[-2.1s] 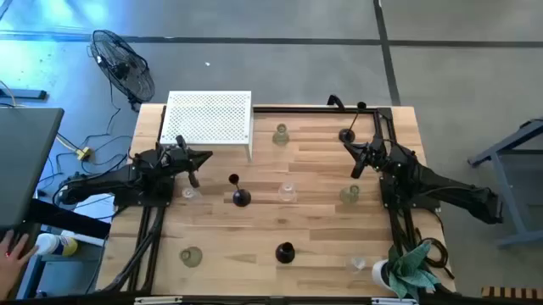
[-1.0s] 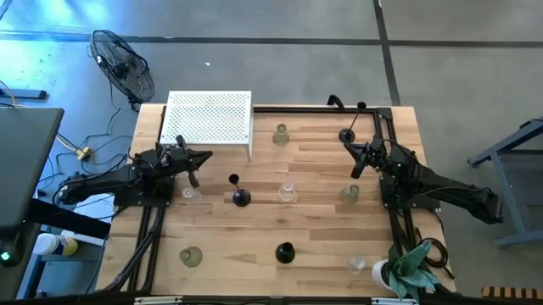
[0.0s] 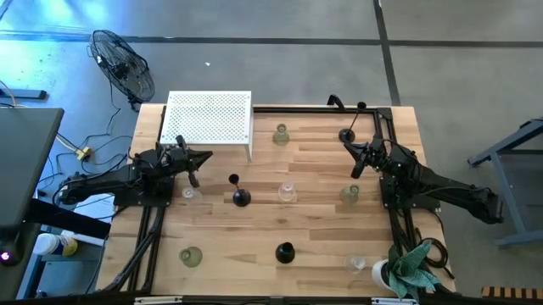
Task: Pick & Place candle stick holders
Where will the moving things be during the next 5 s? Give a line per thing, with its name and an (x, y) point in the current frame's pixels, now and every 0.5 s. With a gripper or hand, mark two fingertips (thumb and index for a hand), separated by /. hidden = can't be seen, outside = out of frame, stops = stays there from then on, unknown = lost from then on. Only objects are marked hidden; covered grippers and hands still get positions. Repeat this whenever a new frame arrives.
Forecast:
tall black candlestick holder: (352, 124) (352, 124) (352, 124) (352, 124) (352, 124) (352, 124) (352, 124) (352, 124) (350, 124) (342, 128) (314, 144)
robot's left gripper: (212, 153)/(212, 153) (212, 153)/(212, 153) (213, 154)/(213, 155) (213, 156)/(213, 157) (214, 160)/(214, 160) (217, 164)/(217, 165) stops
robot's right gripper: (344, 145)/(344, 145) (344, 145)/(344, 145) (345, 140)/(345, 140) (337, 158)/(337, 158) (330, 167)/(330, 167) (343, 143)/(343, 143) (354, 132)/(355, 131) (352, 124)/(360, 121) (349, 115)/(357, 112) (346, 113)/(347, 112) (319, 135)/(320, 134)

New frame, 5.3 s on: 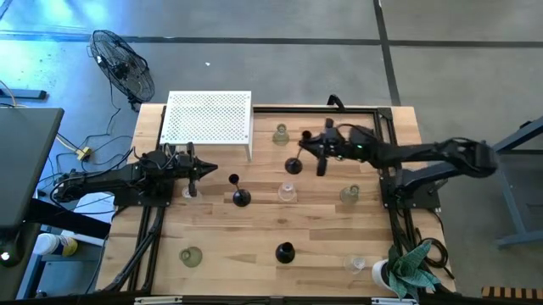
tall black candlestick holder: (298, 153) (274, 160) (256, 165) stops
robot's left gripper: (217, 167)/(217, 167) (217, 168)/(217, 168) (217, 167)/(217, 168) (219, 165)/(219, 165) (227, 165)/(227, 165) (228, 167)/(228, 167) (229, 166)/(229, 166) (234, 162)/(234, 162) (254, 155)/(255, 164) (255, 150)/(258, 161) (256, 147)/(258, 158)
robot's right gripper: (297, 143)/(297, 142) (262, 153)/(262, 152) (250, 156)/(250, 156) (251, 157)/(252, 148) (252, 156)/(253, 149) (252, 158)/(252, 156) (254, 156)/(256, 146) (278, 154)/(280, 147) (297, 156)/(298, 154) stops

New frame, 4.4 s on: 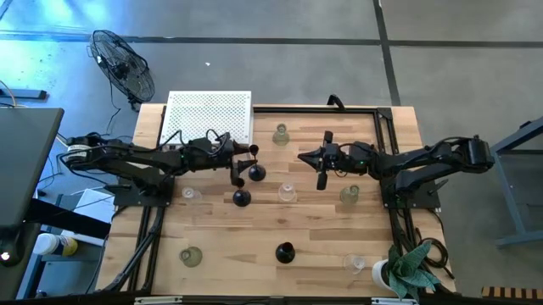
tall black candlestick holder: (256, 164) (256, 164) (256, 164) (257, 165) (256, 159) (253, 142) (242, 121) (204, 90) (190, 81) (188, 78) (185, 79)
robot's left gripper: (255, 150)/(258, 161) (256, 148)/(258, 158) (256, 148)/(258, 159) (259, 150)/(260, 158) (260, 154)/(260, 156) (266, 144)/(266, 146) (248, 97)/(249, 99) (198, 59)/(201, 60) (182, 57)/(184, 58) stops

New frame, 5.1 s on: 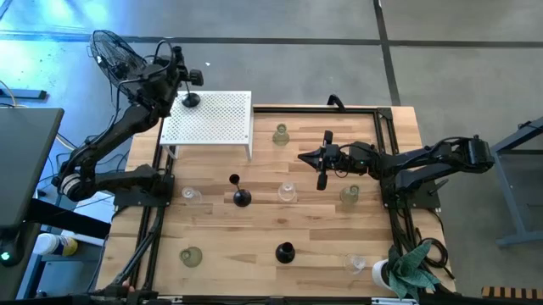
hand on the left: (132, 288)/(126, 282) (130, 286)/(122, 281) (129, 287)/(121, 282) (125, 291)/(117, 286) (123, 292)/(115, 287) (118, 293)/(110, 288) (114, 294)/(106, 290) (111, 293)/(103, 290) (114, 298)/(99, 292) outside outside
robot's left gripper: (178, 56)/(181, 56) (174, 56)/(177, 56) (174, 57)/(178, 58) (174, 60)/(184, 61) (173, 58)/(187, 61) (172, 55)/(186, 58) (172, 51)/(185, 55) (171, 48)/(185, 52) (170, 46)/(184, 50) (168, 57)/(174, 61) (211, 117)/(211, 117)

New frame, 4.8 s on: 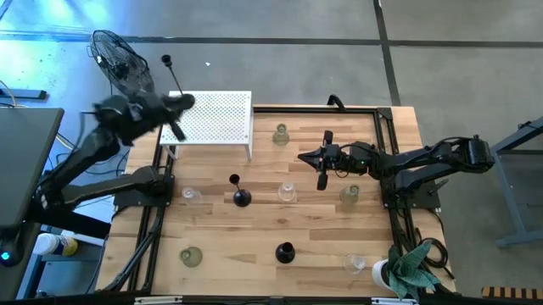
robot's left gripper: (195, 97)/(196, 98) (220, 139)/(220, 139) (215, 152)/(215, 152) (213, 152)/(213, 152) (213, 153)/(213, 153) (213, 154)/(213, 154) (213, 154)/(213, 154) stops
robot's right gripper: (298, 156)/(298, 156) (297, 157)/(297, 157) (295, 157)/(295, 157) (291, 152)/(295, 145) (296, 165)/(299, 152) (332, 199)/(332, 196) (355, 235)/(356, 231) (361, 262)/(369, 246) (355, 267)/(362, 251) (357, 268)/(365, 253) (360, 267)/(367, 251)

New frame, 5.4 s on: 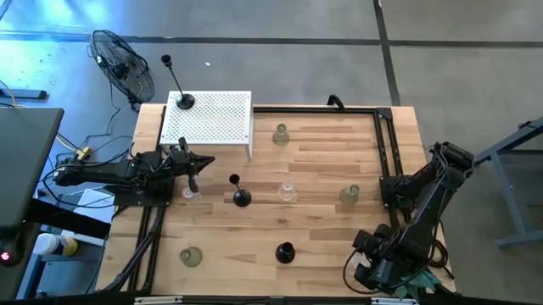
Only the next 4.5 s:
clear glass candlestick holder: (355, 264) (355, 264) (355, 264) (355, 264) (355, 264) (330, 247) (298, 226) (267, 204) hidden hidden
robot's right gripper: (358, 268)/(368, 248) (354, 281)/(362, 258) (357, 277)/(366, 256) (352, 271)/(358, 254) (355, 269)/(359, 258) (350, 265)/(352, 257) (323, 225)/(325, 216) (274, 214)/(273, 204) (263, 228)/(260, 219) (256, 230)/(252, 221)

